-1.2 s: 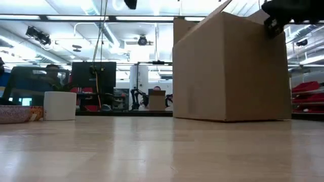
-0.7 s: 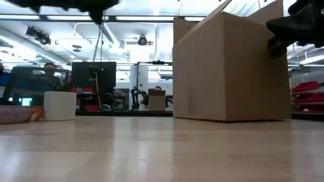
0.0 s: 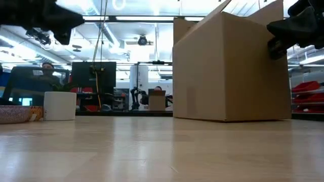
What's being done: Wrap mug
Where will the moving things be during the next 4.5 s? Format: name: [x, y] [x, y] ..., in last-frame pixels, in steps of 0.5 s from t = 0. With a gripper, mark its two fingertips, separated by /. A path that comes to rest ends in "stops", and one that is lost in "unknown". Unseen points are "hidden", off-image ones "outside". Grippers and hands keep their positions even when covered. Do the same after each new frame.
left gripper: [66, 44]/[85, 21] [69, 61]/[86, 39] [68, 75]/[87, 55] [66, 79]/[88, 60] stops

